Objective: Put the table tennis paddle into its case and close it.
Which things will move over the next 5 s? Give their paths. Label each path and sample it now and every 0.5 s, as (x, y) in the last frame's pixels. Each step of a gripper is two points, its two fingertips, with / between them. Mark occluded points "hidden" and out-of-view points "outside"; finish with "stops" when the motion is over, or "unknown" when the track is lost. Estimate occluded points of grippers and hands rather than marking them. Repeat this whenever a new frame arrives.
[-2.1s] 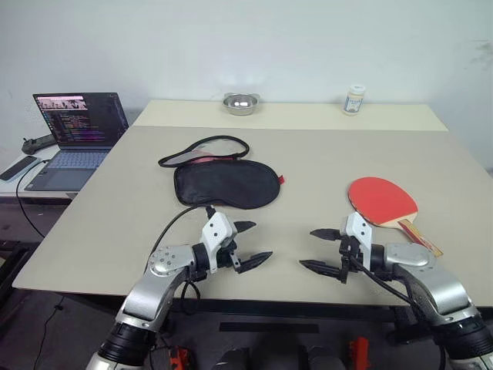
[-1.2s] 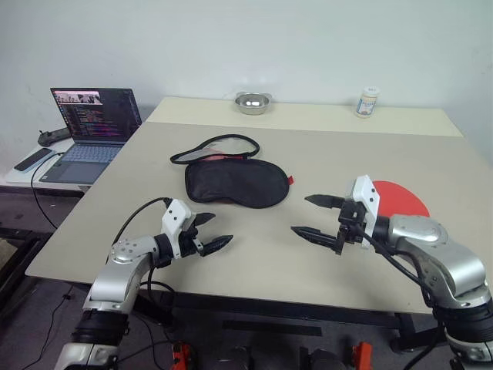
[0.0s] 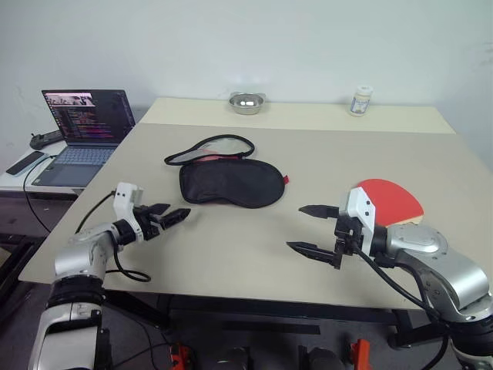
black and red paddle case: (226, 173) (224, 173) (223, 173) (231, 170) (254, 171) (267, 176) (256, 180) (246, 185) (243, 185) (241, 185) (246, 183)
left gripper: (171, 204)/(191, 209) (187, 200)/(194, 203) (196, 192)/(201, 196) (206, 187)/(208, 191) (246, 198)/(249, 201) (275, 199)/(277, 203) (271, 214)/(275, 220) (238, 242)/(251, 261) (222, 224)/(232, 247) (215, 211)/(224, 236) (216, 210)/(225, 236)
right gripper: (298, 209)/(286, 243) (292, 201)/(282, 241) (293, 203)/(284, 243) (296, 204)/(286, 244) (313, 204)/(304, 243) (323, 204)/(315, 242) (326, 206)/(316, 239) (318, 214)/(299, 229) (289, 222)/(269, 233) (277, 220)/(259, 228) (285, 211)/(274, 218)

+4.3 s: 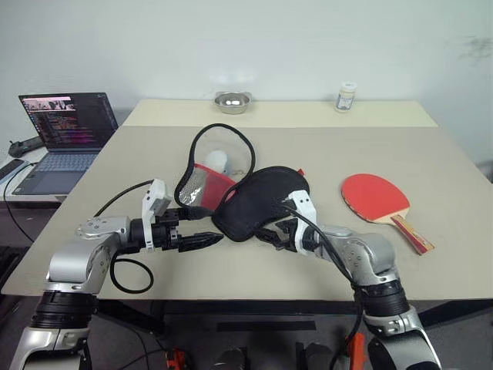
red table tennis paddle: (381, 204) (381, 204) (381, 204) (381, 204) (381, 204) (381, 204) (381, 204) (381, 204) (351, 185) (313, 160) (287, 175)
black and red paddle case: (240, 186) (244, 184) (249, 182) (257, 186) (261, 187) (263, 188) (262, 189) (261, 189) (262, 189) (263, 188) (259, 189)
white and blue plush keychain: (217, 163) (217, 163) (217, 163) (222, 164) (225, 165) (227, 165) (225, 166) (225, 166) (226, 165) (227, 165) (223, 166)
left gripper: (215, 212)/(224, 236) (216, 211)/(224, 236) (217, 209)/(225, 236) (226, 208)/(233, 236) (238, 204)/(246, 232) (250, 199)/(259, 228) (274, 189)/(280, 223) (279, 187)/(284, 221) (262, 184)/(269, 216) (241, 180)/(251, 210) (238, 184)/(248, 213)
right gripper: (274, 224)/(253, 233) (282, 215)/(268, 222) (289, 206)/(283, 211) (309, 202)/(303, 207) (328, 194)/(313, 201) (360, 187)/(337, 197) (405, 210)/(380, 219) (405, 217)/(382, 224) (367, 203)/(353, 208) (322, 184)/(318, 188) (295, 196)/(292, 201)

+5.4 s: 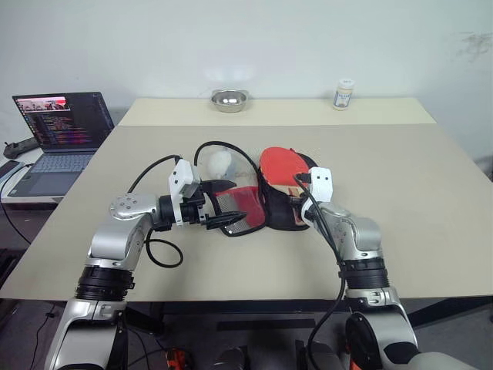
red table tennis paddle: (287, 177) (288, 178) (289, 181) (290, 182) (291, 182) (291, 182) (292, 181) (293, 181) (291, 181) (286, 182) (279, 184)
black and red paddle case: (258, 189) (258, 189) (258, 189) (258, 189) (260, 189) (261, 189) (281, 188) (293, 187) (291, 187) (286, 187) (279, 188)
left gripper: (237, 184)/(248, 214) (236, 185)/(248, 214) (226, 188)/(240, 214) (208, 187)/(224, 209) (200, 185)/(216, 206) (216, 191)/(218, 197) (251, 178)/(252, 182) (262, 172)/(263, 175) (245, 178)/(246, 181) (237, 184)/(238, 186) (227, 200)/(228, 203)
right gripper: (293, 198)/(290, 203) (293, 197)/(290, 203) (304, 188)/(289, 200) (318, 185)/(300, 207) (336, 179)/(319, 205) (346, 178)/(329, 205) (361, 180)/(341, 202) (356, 182)/(334, 197) (329, 187)/(308, 195) (314, 191)/(297, 198) (296, 196)/(290, 200)

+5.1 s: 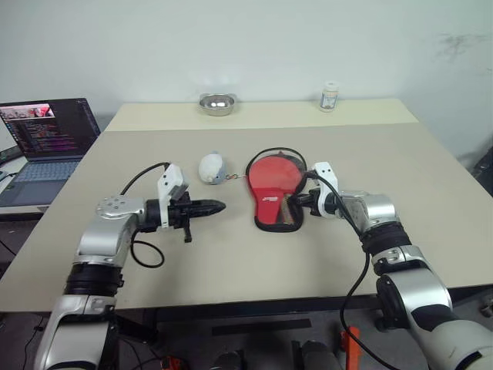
red table tennis paddle: (277, 184) (246, 214) (259, 227) (259, 227) (259, 227) (259, 227) (259, 227) (255, 227) (253, 227) (253, 227) (257, 229)
black and red paddle case: (277, 188) (246, 224) (259, 239) (259, 239) (259, 239) (259, 239) (259, 239) (255, 239) (253, 240) (253, 240) (256, 242)
white and blue plush keychain: (213, 169) (209, 177) (216, 186) (216, 186) (216, 186) (216, 186) (217, 188) (216, 191) (216, 192) hidden (291, 173)
left gripper: (225, 203)/(226, 207) (237, 236)/(238, 239) (237, 241)/(238, 244) (233, 237)/(234, 241) (222, 219)/(223, 223) (204, 178)/(219, 193) (206, 176)/(222, 191) (207, 183)/(221, 195) (215, 183)/(225, 192) (236, 175)/(242, 182) (280, 175)/(284, 182)
right gripper: (292, 197)/(288, 200) (261, 232)/(258, 235) (276, 247)/(273, 251) (292, 238)/(281, 257) (275, 220)/(260, 245) (256, 220)/(238, 241) (254, 223)/(234, 243) (250, 214)/(230, 233) (249, 221)/(231, 239) (248, 230)/(233, 248) (252, 236)/(237, 254)

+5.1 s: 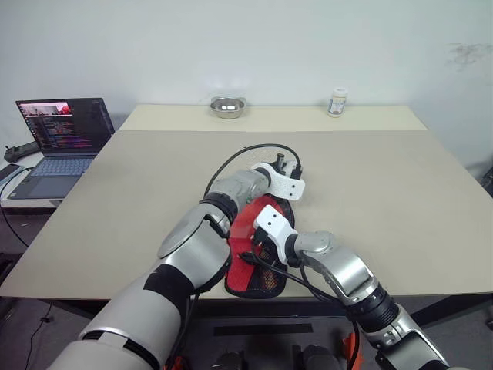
white and blue plush keychain: (291, 173) (311, 187) (301, 198) (298, 199) (300, 199) (300, 198) (302, 198) (303, 197) (303, 193) (325, 214) (330, 289)
left gripper: (290, 176)/(294, 183) (310, 189)/(313, 196) (300, 197)/(303, 203) (283, 187)/(288, 207) (256, 174)/(263, 194) (243, 174)/(250, 199) (258, 191)/(265, 216) (270, 203)/(277, 230) (270, 203)/(277, 230) (273, 205)/(281, 230) (280, 205)/(290, 231)
right gripper: (253, 237)/(238, 255) (253, 238)/(238, 257) (247, 240)/(233, 257) (243, 232)/(228, 251) (254, 227)/(239, 248) (291, 207)/(275, 231) (298, 197)/(285, 217) (303, 192)/(293, 207) (298, 191)/(293, 200) (324, 210)/(320, 219) (336, 280)/(328, 292)

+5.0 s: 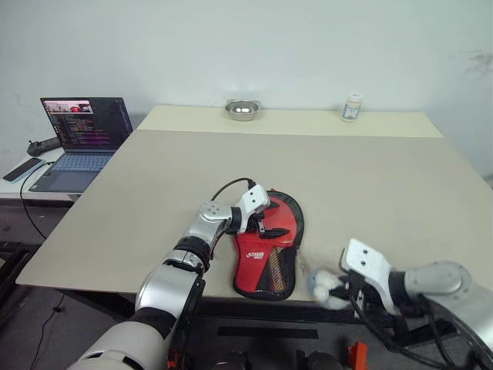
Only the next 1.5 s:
white and blue plush keychain: (330, 289) (324, 345) (292, 326) (266, 325)
left gripper: (280, 205)/(290, 231) (290, 207)/(300, 232) stops
right gripper: (336, 280)/(328, 292) (334, 332)/(327, 349) (329, 290)/(322, 324) (323, 261)/(313, 297)

